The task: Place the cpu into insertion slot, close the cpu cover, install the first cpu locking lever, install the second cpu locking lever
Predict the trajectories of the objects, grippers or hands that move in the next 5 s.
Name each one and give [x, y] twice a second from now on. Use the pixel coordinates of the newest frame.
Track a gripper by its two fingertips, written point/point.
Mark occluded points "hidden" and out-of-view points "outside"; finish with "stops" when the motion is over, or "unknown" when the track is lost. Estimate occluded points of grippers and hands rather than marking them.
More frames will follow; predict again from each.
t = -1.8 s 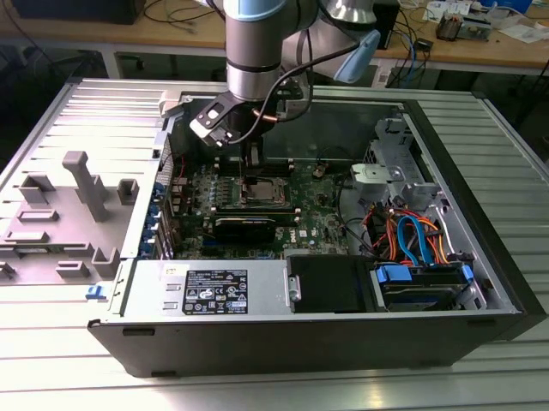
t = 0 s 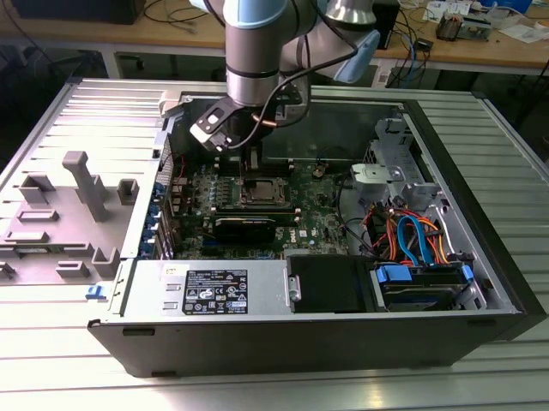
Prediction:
gripper: [250, 186]/[250, 186] [257, 186]/[257, 186] [260, 186]/[260, 186] [261, 186]/[260, 186] [261, 186]/[261, 186] [261, 184]/[261, 184] [261, 177]/[261, 177] [261, 172]/[261, 171] stops

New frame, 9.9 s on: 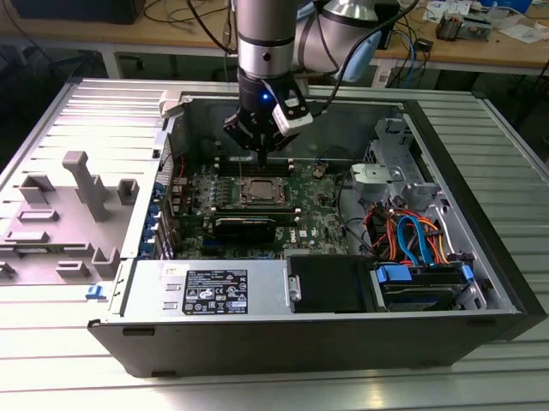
gripper: [262, 166]/[262, 166] [257, 166]/[256, 166] [253, 163]/[253, 163] [250, 163]/[250, 163] [244, 163]/[244, 163] [237, 163]/[236, 163] [234, 163]/[233, 163] stops

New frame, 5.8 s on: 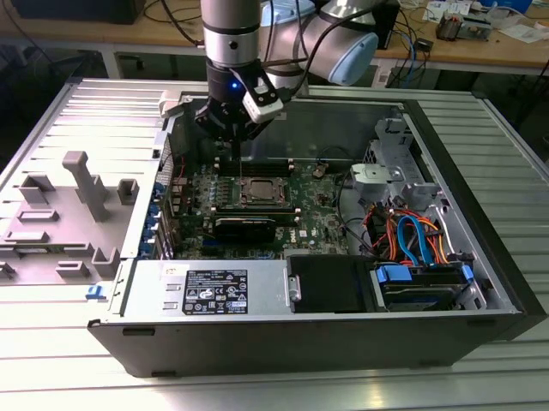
metal CPU locking lever: [240, 163] [246, 165] [253, 167] stops
gripper: [236, 156]/[235, 157] [239, 157]/[239, 157] [242, 157]/[242, 157] [243, 158]/[243, 158] [243, 158]/[243, 158] [243, 158]/[243, 158] [243, 159]/[243, 159] [247, 162]/[246, 162] [248, 163]/[248, 163] stops

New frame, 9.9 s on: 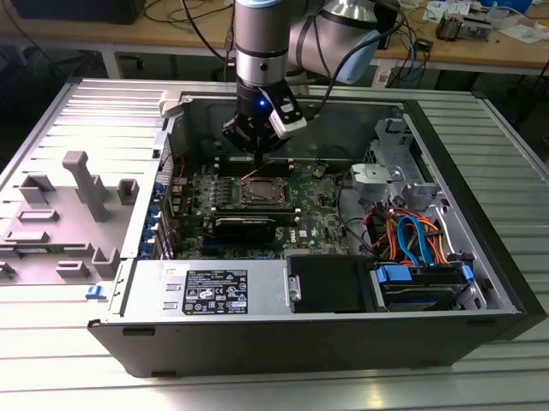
gripper: [258, 166]/[258, 166] [258, 166]/[258, 166] [259, 167]/[259, 167] [262, 168]/[262, 168] [265, 169]/[265, 169] [268, 172]/[267, 172] [269, 173]/[269, 173] stops

